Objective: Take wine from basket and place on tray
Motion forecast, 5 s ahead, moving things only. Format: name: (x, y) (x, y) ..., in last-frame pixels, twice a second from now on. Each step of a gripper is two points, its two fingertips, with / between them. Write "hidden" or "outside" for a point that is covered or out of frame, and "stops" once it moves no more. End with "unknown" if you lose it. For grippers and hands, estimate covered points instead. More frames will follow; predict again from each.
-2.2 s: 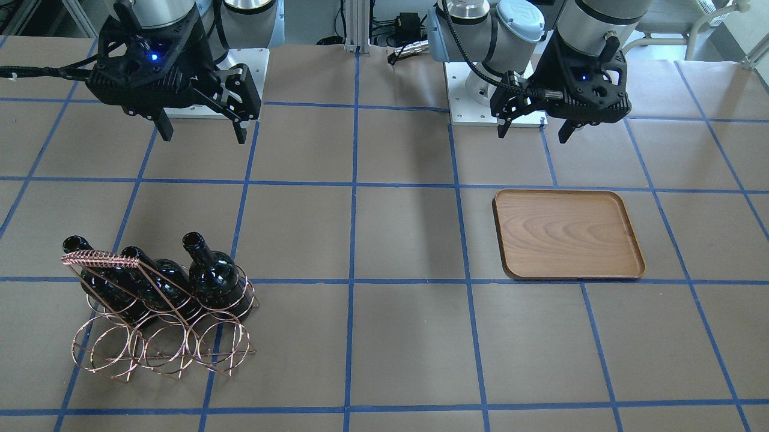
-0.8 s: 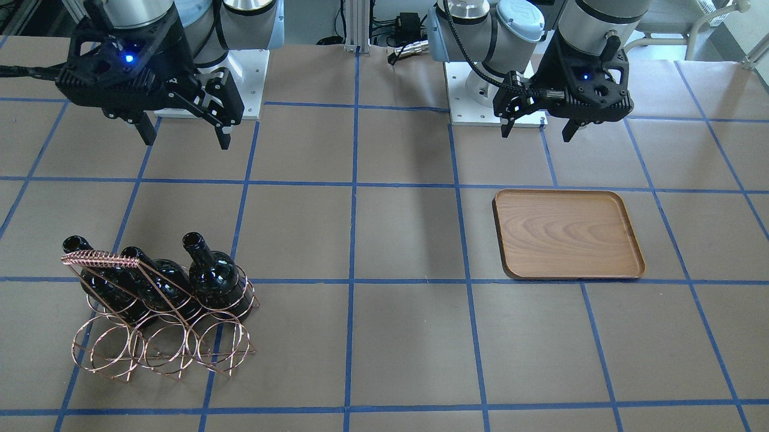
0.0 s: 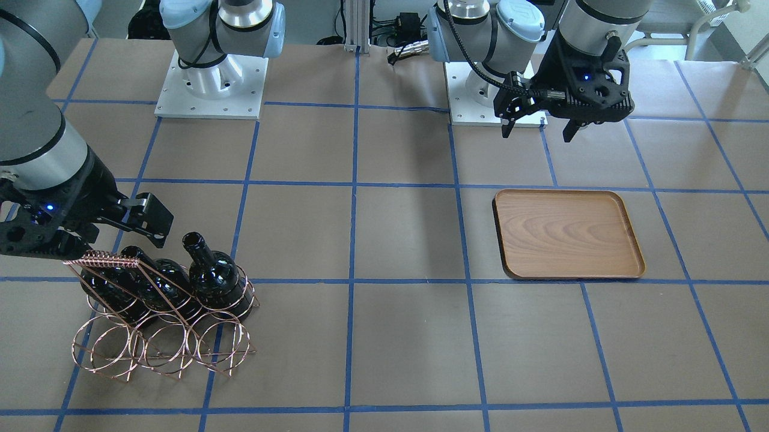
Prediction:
dark wine bottle: (161, 284) (161, 284) (161, 284) (161, 284) (152, 225) (143, 160) (161, 123) (222, 126) (282, 129) (338, 170) (387, 206)
robot's left gripper: (562, 139)/(506, 135) (562, 138)/(506, 135) (564, 138)/(508, 135) (564, 138)/(508, 135) (564, 139)/(508, 135) (571, 141)/(514, 138) (592, 142)/(536, 143) stops
robot's right gripper: (156, 238)/(91, 233) (165, 248)/(109, 244) (149, 263)/(123, 262) (139, 265)/(117, 264) (112, 209)/(86, 207) (91, 102)/(63, 99) (123, 35)/(97, 33) (192, 33)/(168, 29) (274, 68)/(252, 63) (350, 128)/(330, 123) (396, 168)/(377, 163)

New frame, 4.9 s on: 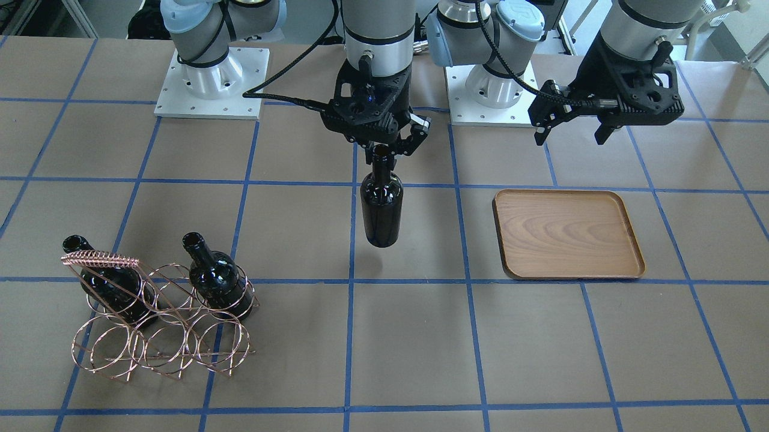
dark wine bottle: (382, 205) (404, 208) (419, 204) (430, 205) (443, 208) (447, 210) stops
robot's left gripper: (595, 141)/(540, 142) (595, 141)/(540, 141) (594, 141)/(539, 141) (595, 142)/(540, 143) (607, 142)/(551, 143) (616, 142)/(560, 143) (618, 140)/(562, 140) (601, 145)/(547, 142) (536, 145)/(482, 140) (497, 152)/(444, 147) (491, 160)/(441, 156)
robot's right gripper: (388, 163)/(369, 158) (417, 174)/(398, 169) (430, 169)/(412, 163) (443, 167)/(426, 160) (457, 173)/(441, 166) (467, 173)/(437, 160) (469, 164)/(422, 145) (383, 134)/(329, 117) (263, 99)/(201, 89) (225, 99)/(158, 95) (218, 101)/(151, 98)

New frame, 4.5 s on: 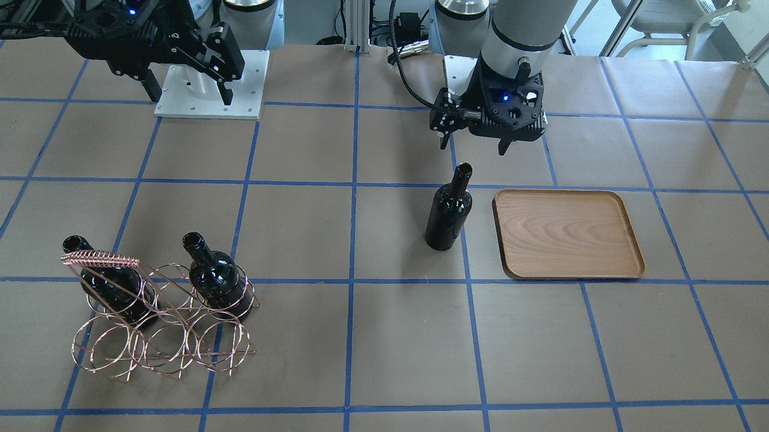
dark wine bottle: (449, 212) (449, 212) (449, 212) (449, 212) (449, 212) (449, 212) (448, 212) (490, 213) (540, 214) (588, 215) (588, 209)
robot's left gripper: (498, 151)/(445, 146) (491, 160)/(441, 155) (487, 178)/(437, 174) (483, 184)/(438, 180) (478, 184)/(440, 180) (473, 184)/(443, 181) (466, 185)/(449, 183) (478, 181)/(461, 179) (554, 183)/(536, 181) (621, 184)/(603, 181) (623, 182)/(606, 179)

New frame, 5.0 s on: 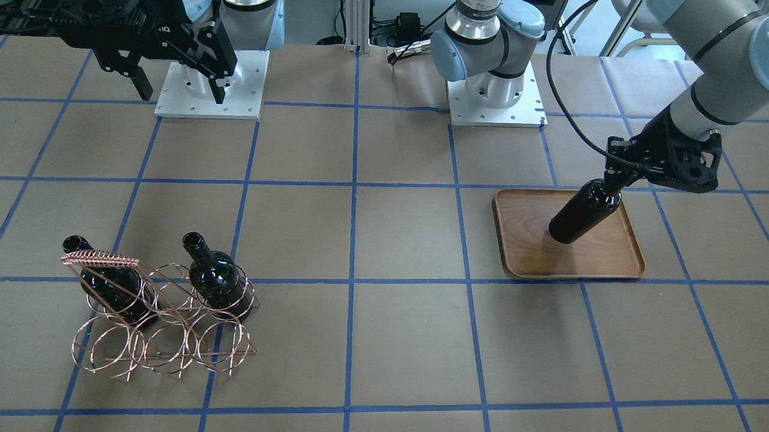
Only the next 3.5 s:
robot's left gripper: (623, 182)/(606, 179) (625, 184)/(609, 181) (628, 186)/(612, 183) (634, 172)/(594, 166) (627, 151)/(577, 148) (587, 135)/(532, 132) (554, 134)/(498, 133) (552, 134)/(496, 132)

